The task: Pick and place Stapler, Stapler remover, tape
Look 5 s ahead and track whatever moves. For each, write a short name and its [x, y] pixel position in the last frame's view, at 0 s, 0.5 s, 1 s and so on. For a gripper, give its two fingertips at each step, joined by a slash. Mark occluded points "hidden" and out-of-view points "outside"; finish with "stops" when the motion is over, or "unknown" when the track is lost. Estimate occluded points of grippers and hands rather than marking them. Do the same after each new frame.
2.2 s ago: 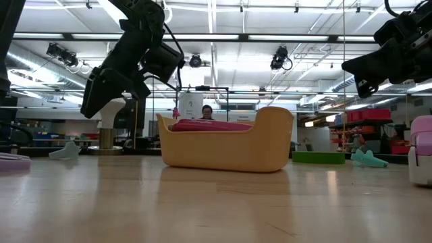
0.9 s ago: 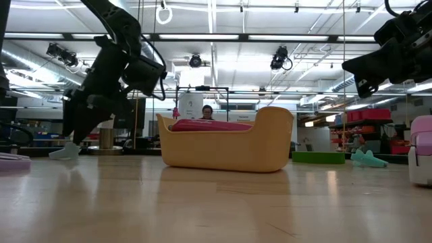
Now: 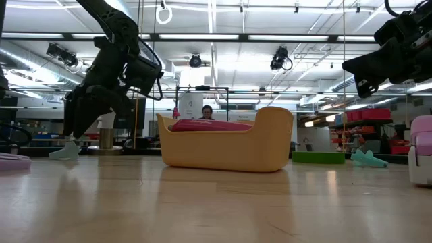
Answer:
pale green staple remover: [65, 152] [65, 152] [65, 152] [65, 152] [65, 152] [65, 152] [64, 153] [65, 150] [88, 136] [137, 109] [169, 97]
robot's left gripper: [65, 132]/[74, 135] [69, 128]/[80, 131] [60, 134]/[67, 138] [70, 139]/[76, 143] [64, 147]/[68, 150] [65, 147]/[68, 150] [65, 147]/[67, 149] [66, 148]/[67, 149] [86, 133]/[88, 133] [141, 104]/[144, 103] [181, 89]/[184, 86]

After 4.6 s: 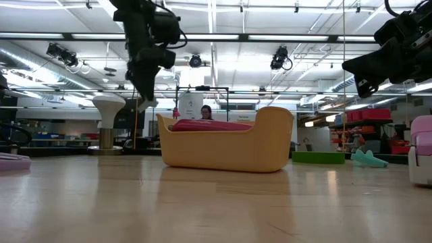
pale green staple remover: [146, 103] [175, 95] [204, 87] [214, 90] [215, 98] [213, 107] [211, 117] hidden hidden hidden hidden
robot's left gripper: [147, 101]/[149, 100] [189, 85]/[192, 81] [202, 85]/[204, 82] [214, 86]/[216, 84] [214, 95]/[216, 94] [213, 113]/[216, 112] [210, 115]/[214, 114] [207, 114]/[212, 112] [203, 100]/[207, 95] [190, 94]/[191, 87] [186, 83]/[186, 74]

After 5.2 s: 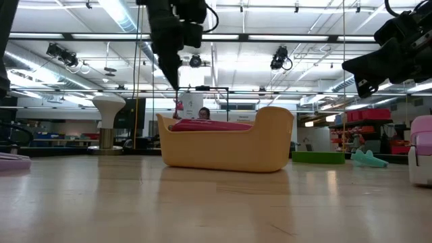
robot's left gripper: [174, 88]/[173, 79] [128, 93]/[125, 82] [94, 95]/[88, 83] [75, 97]/[79, 86] [36, 99]/[42, 93] outside outside outside outside outside outside

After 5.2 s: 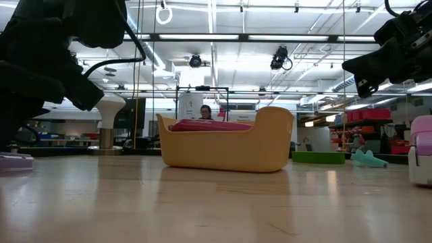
lilac stapler: [15, 161] [72, 126] [136, 104] [184, 100] [186, 104] [183, 97] [194, 78] [209, 91] [222, 99] [228, 101] [226, 119]
robot's left gripper: outside [56, 119]/[59, 119] [130, 101]/[131, 99] [176, 102]/[179, 100] [179, 108]/[181, 105] [176, 97]/[178, 96] [187, 77]/[189, 76] [203, 97]/[205, 96] [221, 98]/[223, 97] [224, 104]/[227, 103] [220, 125]/[223, 124]

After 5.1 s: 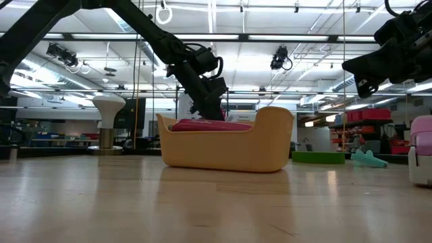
robot's left gripper: [221, 124]/[223, 124] [218, 125]/[226, 123] [210, 117]/[218, 113] [215, 100]/[223, 95] [203, 94]/[208, 87] [172, 84]/[170, 74] [139, 86]/[117, 74] [100, 73]/[61, 48] [45, 53]/outside outside outside

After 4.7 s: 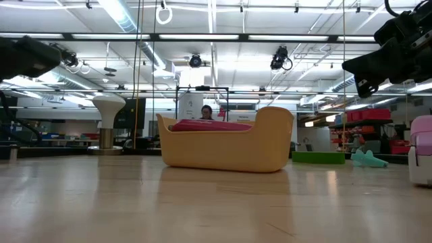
pink tape roll: hidden hidden hidden hidden hidden hidden hidden [24, 46] [120, 52] [183, 73] [211, 84]
robot's left gripper: outside outside outside outside outside outside outside [70, 75]/[45, 67] [156, 73]/[148, 68] [192, 84]/[190, 81] [209, 88]/[210, 86]

